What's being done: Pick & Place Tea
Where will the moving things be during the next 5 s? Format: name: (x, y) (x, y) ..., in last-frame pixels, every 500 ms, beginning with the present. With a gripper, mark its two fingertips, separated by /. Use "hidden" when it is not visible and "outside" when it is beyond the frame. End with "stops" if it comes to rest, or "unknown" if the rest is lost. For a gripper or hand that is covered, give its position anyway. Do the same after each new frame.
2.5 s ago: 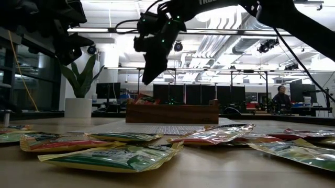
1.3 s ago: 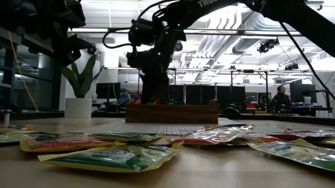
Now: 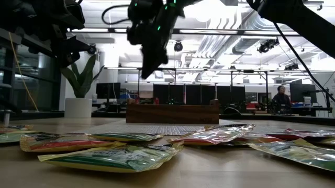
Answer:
red strawberry tea packet: (303, 135) (303, 135) (303, 135) (303, 135) (303, 135) (303, 135) (303, 135) (302, 135) (299, 133) (282, 111) (253, 80)
green and yellow tea packet: (329, 141) (329, 141) (329, 141) (329, 141) (329, 141) (329, 141) (329, 141) (328, 141) (323, 141) (313, 118) (284, 88)
robot's left gripper: (88, 40)/(81, 19) (88, 40)/(82, 20) (90, 41)/(84, 21) (90, 42)/(84, 22) (90, 42)/(84, 22) (89, 43)/(83, 23) (87, 45)/(81, 26) (86, 47)/(80, 28) (86, 47)/(80, 28) (86, 47)/(80, 28) (88, 48)/(83, 29)
robot's right gripper: (146, 76)/(146, 76) (191, 58)/(191, 58) (251, 67)/(251, 67) (300, 89)/(300, 89) (297, 85)/(308, 100) (305, 96)/(322, 114) (309, 121)/(329, 137) (308, 131)/(322, 141) (309, 135)/(309, 135) (284, 93)/(285, 93) (258, 60)/(258, 60)

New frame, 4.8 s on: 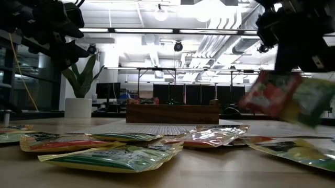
red strawberry tea packet: (270, 94) (241, 74) (236, 75) (236, 74) (238, 72) (236, 69) (243, 67) (246, 65) (249, 62) (242, 57) (239, 52)
green and yellow tea packet: (306, 101) (268, 83) (261, 85) (261, 84) (265, 83) (265, 80) (276, 78) (280, 79) (282, 75) (272, 72) (262, 71)
robot's left gripper: (87, 47)/(81, 28) (96, 43)/(92, 25) (98, 44)/(96, 27) (100, 54)/(101, 40) (109, 46)/(104, 30) (151, 61)/(147, 42) (192, 45)/(187, 14) (211, 56)/(206, 16) (219, 58)/(218, 18) (218, 55)/(216, 11) (222, 34)/outside
robot's right gripper: (275, 71)/(275, 71) (247, 60)/(247, 60) (245, 61)/(245, 61) (245, 59)/(245, 59) (244, 55)/(244, 55) (244, 53)/(244, 53) (252, 50)/(252, 51) (255, 49)/(255, 49) (256, 46)/(256, 46) (249, 42)/(249, 42) (246, 43)/(246, 43)

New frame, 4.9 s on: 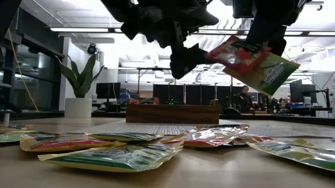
red strawberry tea packet: (238, 55) (241, 42) (241, 37) (232, 57) (233, 57) (235, 59) (237, 61) (232, 58) (202, 34) (167, 35) (156, 57)
green and yellow tea packet: (262, 71) (260, 70) (258, 71) (274, 62) hidden hidden hidden hidden hidden hidden hidden
robot's left gripper: (219, 45)/(216, 7) (229, 28)/(228, 0) (234, 28)/(235, 0) (239, 45)/(243, 19) (245, 31)/(248, 12) (242, 29)/(242, 29) (242, 31)/(242, 31) (239, 38)/(239, 38) (204, 11)/(204, 11) (162, 16)/(162, 16) (156, 42)/(156, 42)
robot's right gripper: (246, 43)/(246, 43) (246, 44)/(246, 44) (244, 45)/(244, 45) (242, 43)/(242, 43) (242, 43)/(242, 43) (243, 44)/(243, 44) (247, 37)/(247, 45) (259, 18)/(257, 37) (261, 6)/(260, 23) (258, 10)/(257, 25) (253, 9)/(253, 24)

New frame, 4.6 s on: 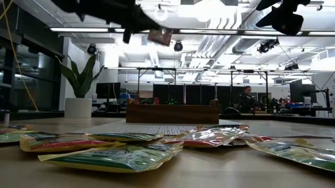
red strawberry tea packet: (160, 36) (155, 63) (150, 75) (149, 88) (148, 98) (147, 102) stops
robot's left gripper: (158, 22)/(158, 22) (155, 48)/(155, 48) (147, 60)/(147, 60) (151, 75)/(151, 75) (150, 83)/(150, 83) (149, 85)/(149, 85) (148, 88)/(151, 82) (150, 62)/(152, 54) (153, 47)/(152, 34) (153, 55)/(153, 42) (156, 69)/(159, 56)
robot's right gripper: (257, 10)/(257, 25) (252, 8)/(253, 23) (252, 7)/(252, 22) (251, 7)/(252, 22) (251, 7)/(252, 22) (251, 7)/(252, 22) (251, 7)/(252, 22) (251, 7)/(252, 22) (245, 15)/(246, 28) (234, 65)/(234, 65) (235, 98)/(235, 98)

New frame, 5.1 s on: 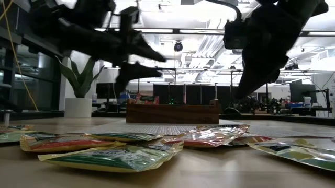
robot's left gripper: (165, 66)/(169, 52) (191, 77)/(196, 63) (190, 80)/(195, 64) (190, 80)/(196, 65) (207, 85)/(214, 70) (203, 108)/(212, 95) (198, 113)/(209, 99) (193, 118)/(205, 104) (199, 107)/(213, 94) (189, 113)/(203, 102) (204, 120)/(219, 108)
robot's right gripper: (237, 101)/(237, 101) (234, 109)/(234, 109) (230, 112)/(230, 112) (235, 121)/(235, 121) (232, 118)/(232, 118) (235, 137)/(235, 137) (236, 138)/(236, 138) (234, 137)/(234, 137) (230, 135)/(230, 135) (230, 135)/(230, 135) (228, 133)/(228, 133)

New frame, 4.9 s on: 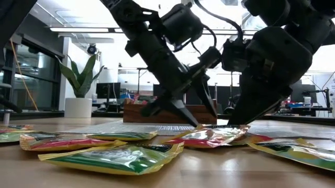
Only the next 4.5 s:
green and yellow tea packet: hidden (222, 130) (224, 128) (228, 126) (229, 125) (227, 112) (212, 76) (189, 53) (179, 59) (174, 80)
robot's left gripper: (202, 122)/(217, 111) (206, 118)/(216, 110) (213, 113)/(213, 113) (215, 110)/(215, 110) (216, 109)/(216, 109) (217, 92)/(217, 92) (209, 44)/(209, 44) (181, 35)/(181, 35) (172, 44)/(172, 44) (167, 65)/(167, 65)
robot's right gripper: (228, 133)/(228, 133) (228, 133)/(228, 133) (228, 133)/(228, 133) (229, 120)/(229, 120) (222, 49)/(222, 49) (230, 2)/(230, 2) outside outside stops

